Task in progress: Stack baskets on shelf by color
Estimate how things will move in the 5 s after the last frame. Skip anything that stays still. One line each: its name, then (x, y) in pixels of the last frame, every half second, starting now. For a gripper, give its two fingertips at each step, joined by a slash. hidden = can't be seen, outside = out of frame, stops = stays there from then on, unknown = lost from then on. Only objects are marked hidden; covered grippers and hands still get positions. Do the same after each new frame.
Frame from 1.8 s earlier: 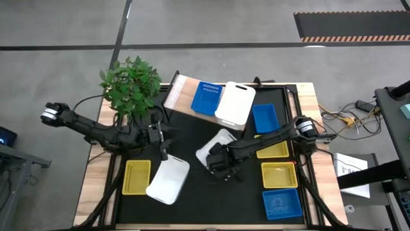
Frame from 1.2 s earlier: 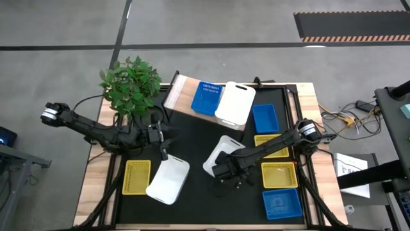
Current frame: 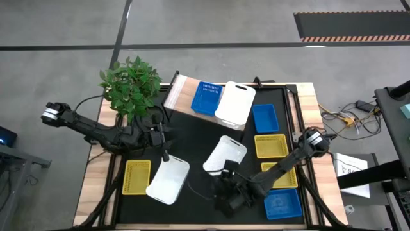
white plastic basket: (225, 157) (225, 157) (225, 158) (222, 165) (216, 171) (218, 158) (225, 133) (231, 109) (234, 100) (239, 96) (240, 95)
right gripper: (218, 179)/(229, 178) (217, 174)/(227, 177) (218, 175)/(224, 177) (220, 182)/(223, 184) (220, 192)/(223, 193) (221, 182)/(224, 182) (225, 156)/(228, 157) (229, 131)/(232, 132) (231, 121)/(234, 122) (235, 114)/(238, 116) (237, 112)/(239, 114)

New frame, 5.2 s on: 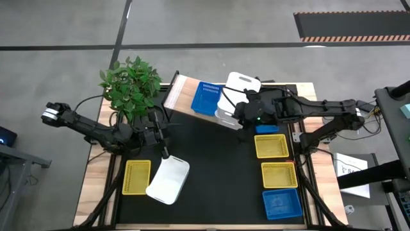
white plastic basket: (239, 96) (238, 98) (237, 100) stops
right gripper: (236, 112)/(239, 114) (236, 114)/(238, 116) (235, 115)/(238, 117) (234, 116)/(237, 118) (232, 117)/(235, 120) (223, 123)/(229, 121) (220, 126)/(228, 120) (224, 129)/(231, 122) (229, 145)/(234, 136) (235, 159)/(238, 148) (244, 163)/(247, 151)

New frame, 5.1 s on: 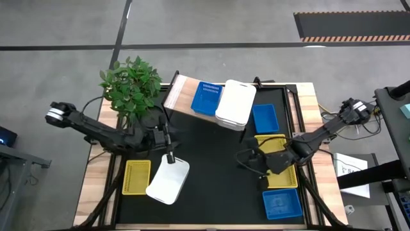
yellow plastic basket: (136, 177) (136, 177) (136, 177) (136, 177) (136, 177) (136, 178) (136, 180) (135, 182) (134, 183) (139, 175) (172, 144)
left gripper: (183, 142)/(181, 130) (170, 160)/(168, 148) (157, 176)/(153, 166) (145, 182)/(135, 176) (141, 186)/(131, 182) (140, 187)/(131, 184) (139, 187)/(132, 184) (137, 187)/(133, 185) (135, 187)/(132, 186) (138, 183)/(135, 181) (168, 157)/(165, 155)

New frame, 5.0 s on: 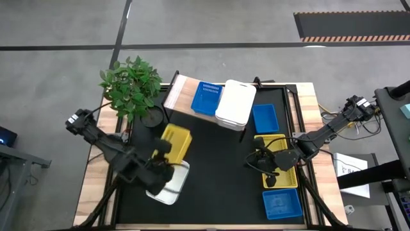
yellow plastic basket: (172, 144) (174, 108) (176, 94) (179, 88) (180, 88) (181, 89) stops
left gripper: (168, 157)/(165, 155) (172, 119)/(170, 118) (175, 106)/(173, 104) (178, 99)/(175, 98) (178, 99)/(176, 98) (179, 99)/(176, 98) (179, 99)/(176, 98) (179, 99)/(176, 98) (179, 99)/(176, 98) stops

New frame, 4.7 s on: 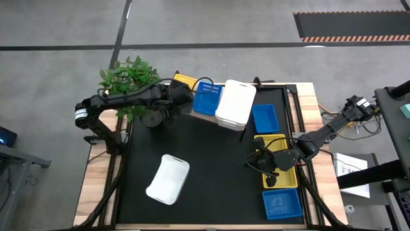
left gripper: (180, 101)/(177, 99) (183, 102)/(174, 97) (184, 107)/(176, 101) (193, 120)/(183, 113) (201, 133)/(191, 125) (192, 138)/(189, 128) (184, 137)/(182, 126) stops
right gripper: (243, 166)/(248, 156) (243, 166)/(248, 156) (245, 166)/(249, 155) (251, 165)/(253, 154) (257, 164)/(257, 154) (258, 161)/(258, 150) (257, 153)/(258, 142) (257, 155)/(259, 146) (258, 157)/(261, 150) (260, 156)/(261, 153) (260, 158)/(261, 155)

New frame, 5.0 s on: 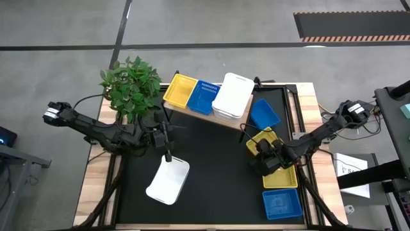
yellow plastic basket: (265, 144) (253, 168) (227, 177) (194, 150) (182, 105) (186, 85) (185, 82) (182, 83) (182, 85) (181, 88) (181, 89)
left gripper: (184, 138)/(182, 126) (184, 138)/(182, 126) (174, 129)/(171, 118) (168, 125)/(164, 114) (163, 125)/(160, 116) (160, 139)/(159, 129) (145, 149)/(147, 140) (139, 153)/(141, 145) (137, 152)/(138, 144) (134, 151)/(136, 143) (133, 150)/(134, 143)
right gripper: (260, 158)/(261, 155) (256, 173)/(257, 170) (240, 182)/(239, 180) (211, 165)/(211, 162) (190, 126)/(191, 123) (186, 108)/(187, 106) (184, 104)/(185, 102) (182, 104)/(183, 101) (181, 105)/(183, 102) (180, 105)/(182, 102) (185, 105)/(188, 100)

